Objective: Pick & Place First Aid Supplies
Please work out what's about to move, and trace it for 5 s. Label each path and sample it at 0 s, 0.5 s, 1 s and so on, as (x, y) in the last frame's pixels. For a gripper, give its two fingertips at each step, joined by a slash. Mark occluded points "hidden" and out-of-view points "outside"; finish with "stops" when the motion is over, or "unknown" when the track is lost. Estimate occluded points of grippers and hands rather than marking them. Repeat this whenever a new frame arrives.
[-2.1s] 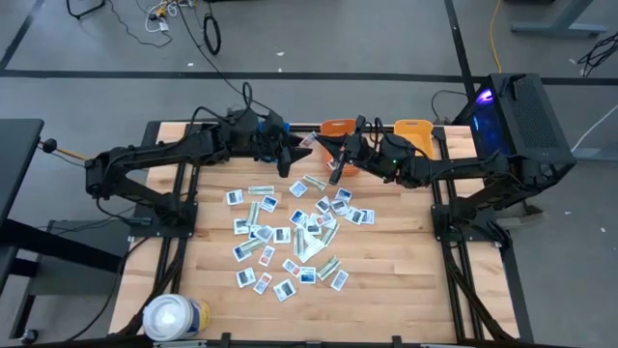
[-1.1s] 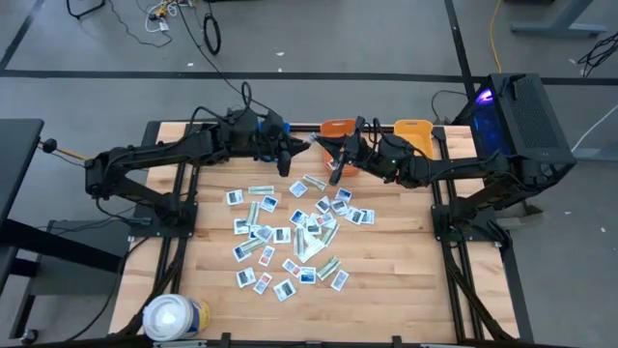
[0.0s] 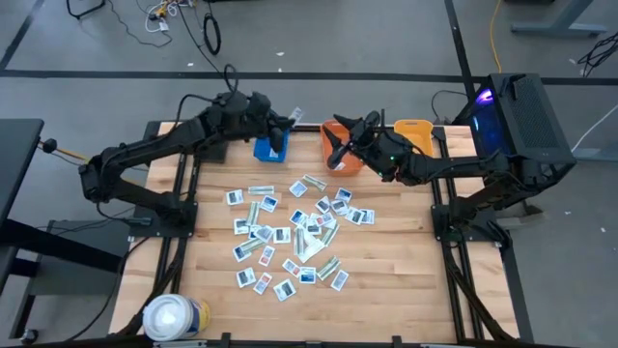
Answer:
wrapped adhesive bandage: (295, 117) (276, 114) (277, 129) (278, 139) (278, 145) hidden hidden hidden hidden hidden hidden
robot's left gripper: (294, 120)/(294, 120) (276, 118)/(276, 118) (274, 136)/(274, 136) (273, 144)/(279, 147) (270, 143)/(283, 148) (286, 128)/(295, 136) (299, 149)/(302, 162) (302, 162)/(304, 176) (302, 163)/(304, 178) (302, 159)/(305, 173) (302, 158)/(305, 172)
robot's right gripper: (323, 127)/(333, 117) (320, 133)/(329, 123) (320, 133)/(329, 123) (320, 135)/(329, 125) (318, 148)/(325, 137) (324, 177)/(328, 166) (345, 207)/(346, 196) (354, 238)/(354, 227) (353, 231)/(357, 221) (353, 224)/(357, 213) (355, 220)/(359, 209)

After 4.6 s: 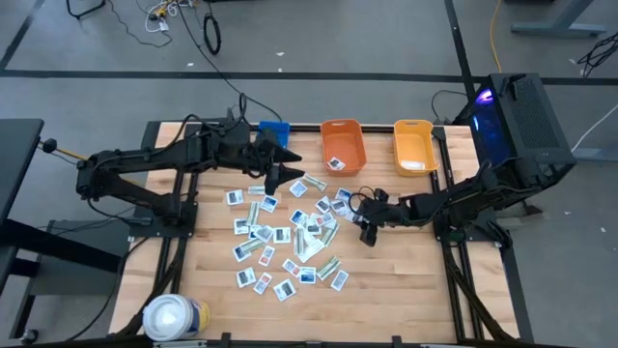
small white packet with dark label: (355, 216) (355, 216) (355, 216) (354, 215) (354, 215) (354, 215) (352, 213) (349, 209) (345, 194) (345, 164) (345, 131)
robot's left gripper: (302, 159)/(305, 173) (302, 158)/(305, 172) (301, 156)/(305, 170) (301, 154)/(305, 168) (301, 154)/(305, 168) (301, 154)/(305, 168) (301, 154)/(305, 168) (301, 154)/(305, 167) (302, 150)/(307, 163) (299, 137)/(305, 149) (298, 132)/(304, 144)
robot's right gripper: (353, 222)/(357, 212) (354, 218)/(358, 208) (351, 220)/(354, 209) (351, 221)/(354, 212) (353, 219)/(354, 215) (350, 218)/(351, 215) (351, 218)/(351, 216) (348, 214)/(349, 212) (346, 199)/(347, 197) (340, 163)/(341, 161) (347, 130)/(349, 128)

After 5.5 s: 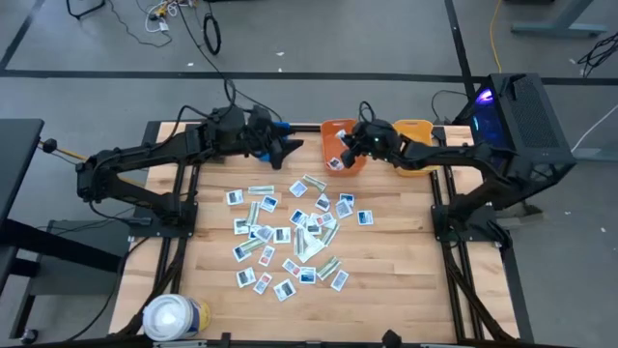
small white packet with dark label: (342, 136) (340, 140) (342, 149) (345, 160) stops
robot's right gripper: (342, 139)/(343, 138) (341, 143)/(343, 141) (337, 148)/(344, 140) (335, 163)/(338, 150) (362, 208)/(360, 195) (366, 218)/(364, 204) (366, 219)/(365, 205) (366, 219)/(365, 206) (365, 220)/(365, 210) (365, 216)/(365, 213) (361, 211)/(361, 208)

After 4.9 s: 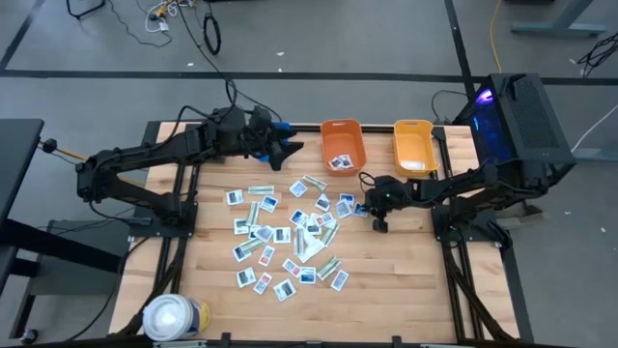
blue and white wipe packet: (361, 210) (360, 212) (356, 207) (350, 197) (338, 163) (333, 148) stops
robot's left gripper: (297, 132)/(304, 143) (297, 132)/(304, 143) (297, 132)/(304, 143) (297, 132)/(304, 143) (297, 133)/(304, 142) (297, 133)/(304, 143) (306, 148)/(304, 162) (308, 136)/(312, 149) (319, 137)/(324, 149) (323, 139)/(328, 150) (327, 143)/(331, 153)
robot's right gripper: (361, 211)/(362, 209) (361, 211)/(361, 209) (363, 211)/(363, 211) (350, 198)/(350, 198) (340, 162)/(340, 162) (337, 141)/(337, 141) (334, 146)/(334, 146) (337, 145)/(337, 145) (339, 144)/(339, 144) (339, 145)/(339, 145) (337, 151)/(337, 151)

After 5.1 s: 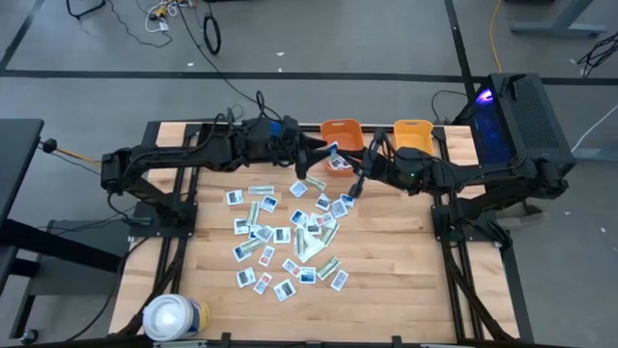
blue and white wipe packet: (332, 148) (332, 148) (331, 149) (332, 152) (332, 157) (331, 161) (310, 150) (283, 135) (265, 116) (229, 117) (211, 134)
robot's left gripper: (327, 143)/(331, 152) (328, 146)/(330, 151) (329, 149)/(329, 149) (329, 149)/(329, 149) (329, 155)/(329, 155) (327, 160)/(327, 160) (312, 140)/(312, 140) (277, 132)/(278, 132) (259, 115)/(259, 115) (217, 122)/(217, 122) (215, 134)/(215, 134)
robot's right gripper: (337, 151)/(337, 151) (337, 151)/(337, 151) (337, 151)/(337, 151) (334, 155)/(341, 143) (331, 164)/(338, 149) stops

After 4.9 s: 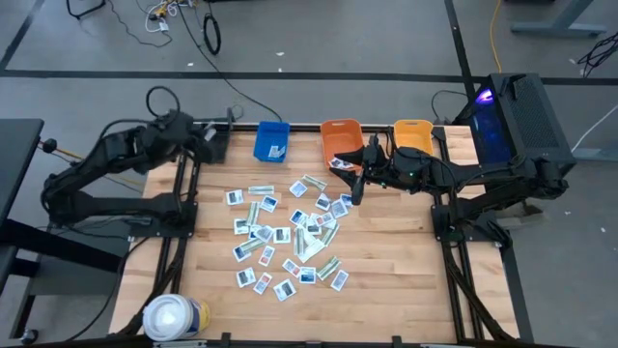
blue and white wipe packet: (209, 131) (219, 143) (211, 137) hidden hidden hidden hidden hidden hidden hidden hidden
robot's left gripper: (209, 131)/(209, 131) (218, 143)/(218, 143) (210, 136)/(210, 136) (205, 136)/(205, 136) (202, 136)/(202, 136) (201, 141)/(201, 141) (204, 141)/(204, 141) (203, 140)/(204, 140) (198, 140)/(208, 142) (202, 140)/(212, 143) (226, 149)/(235, 153)

